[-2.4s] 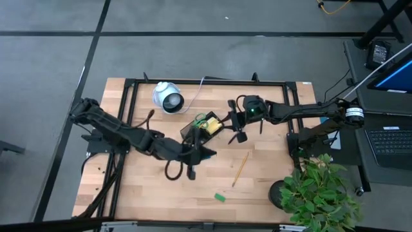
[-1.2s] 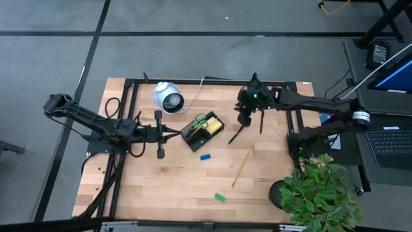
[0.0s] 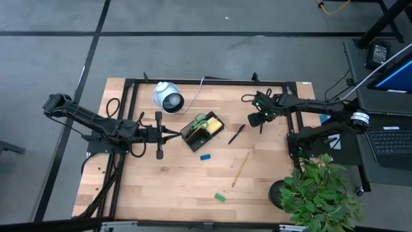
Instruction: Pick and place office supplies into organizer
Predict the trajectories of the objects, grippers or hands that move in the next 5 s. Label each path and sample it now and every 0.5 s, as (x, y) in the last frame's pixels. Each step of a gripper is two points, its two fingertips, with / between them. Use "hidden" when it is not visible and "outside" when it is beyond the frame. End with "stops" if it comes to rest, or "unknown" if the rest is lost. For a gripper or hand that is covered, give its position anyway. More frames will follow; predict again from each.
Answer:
black pen: (261, 122) (261, 122) (261, 122) (259, 121) (259, 121) (260, 121) (257, 118) (253, 115) hidden (220, 106) (214, 128)
robot's right gripper: (259, 120)/(263, 119) (261, 120)/(264, 120) (260, 120)/(263, 119) (257, 118)/(261, 118) (258, 121)/(262, 121) (260, 121)/(261, 121) (256, 117)/(257, 117) (247, 110)/(248, 110) (231, 96)/(231, 95) (216, 107)/(216, 106) (212, 131)/(212, 130)

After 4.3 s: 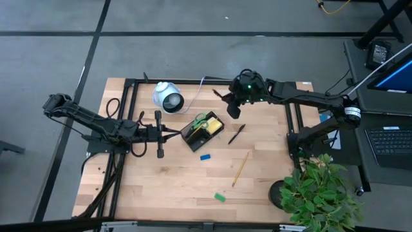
black pen: (222, 97) (216, 119) (215, 137) (219, 147) (220, 148) (220, 148) (220, 148) (218, 149) (212, 146) (203, 139) (193, 127)
robot's left gripper: (182, 132)/(182, 132) (180, 128)/(180, 128) (187, 132)/(187, 137) (205, 139)/(203, 145) (216, 141)/(214, 147) (222, 146)/(219, 152) (222, 148)/(220, 153) (221, 152)/(221, 153) (216, 150)/(215, 151) (209, 141)/(209, 142) (197, 125)/(198, 126)
robot's right gripper: (222, 100)/(222, 99) (211, 123)/(211, 122) (214, 139)/(213, 138) (221, 149)/(220, 148) (221, 149)/(220, 148) (221, 149)/(220, 148) (221, 149)/(220, 148) (221, 150)/(220, 149) (223, 149)/(218, 144) (215, 129)/(214, 126) (216, 125)/(216, 124)

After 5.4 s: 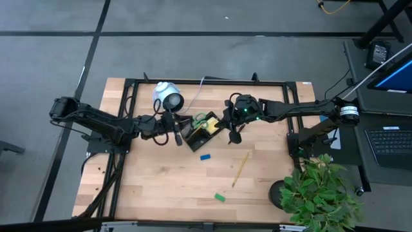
robot's left gripper: (193, 118)/(193, 119) (195, 122)/(195, 123) (197, 124)/(197, 125) (197, 123)/(198, 126) (197, 121)/(199, 125) (194, 124)/(196, 130) (194, 126)/(195, 132) stops
robot's right gripper: (215, 127)/(215, 126) (215, 127)/(215, 126) (215, 127)/(215, 126) (215, 127)/(215, 126) (215, 127)/(215, 127) (225, 134)/(225, 134) (230, 142)/(230, 139) (235, 143)/(233, 138) stops

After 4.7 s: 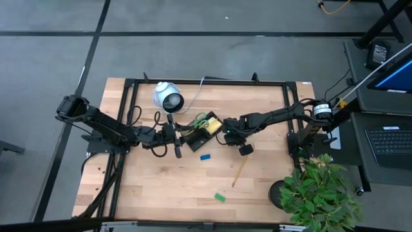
robot's left gripper: (194, 128)/(196, 134) (194, 128)/(196, 134) (192, 129)/(194, 135) (188, 129)/(189, 135) (187, 132)/(189, 138) (188, 131)/(189, 137) (198, 128)/(199, 136) (214, 128)/(214, 136) (218, 127)/(219, 134) (221, 128)/(221, 135) (223, 129)/(223, 132)
robot's right gripper: (235, 142)/(235, 141) (232, 140)/(231, 139) (226, 136)/(225, 135) (220, 131)/(220, 130) (218, 132)/(218, 130) (221, 129)/(221, 128) (222, 129)/(221, 127) (220, 129)/(219, 128) stops

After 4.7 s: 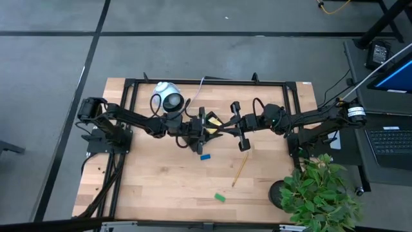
black pen: (218, 130) (215, 130) (213, 129) (206, 128) (197, 128) (191, 128) stops
robot's left gripper: (223, 129)/(223, 134) (223, 130)/(223, 132) (220, 131)/(220, 133) (207, 126)/(207, 127) (195, 125)/(196, 126) (193, 127)/(193, 128) (195, 126)/(196, 127) (195, 125)/(197, 128) (195, 124)/(197, 129) (190, 126)/(192, 131) (189, 128)/(190, 133)
robot's right gripper: (218, 129)/(218, 128) (218, 130)/(217, 129) (218, 134)/(216, 127) (217, 133)/(216, 126) (219, 134)/(219, 134) (220, 134)/(220, 134) (220, 135)/(220, 134) (220, 135)/(220, 134) (220, 133)/(220, 132) (226, 128)/(226, 128) (225, 133)/(225, 133)

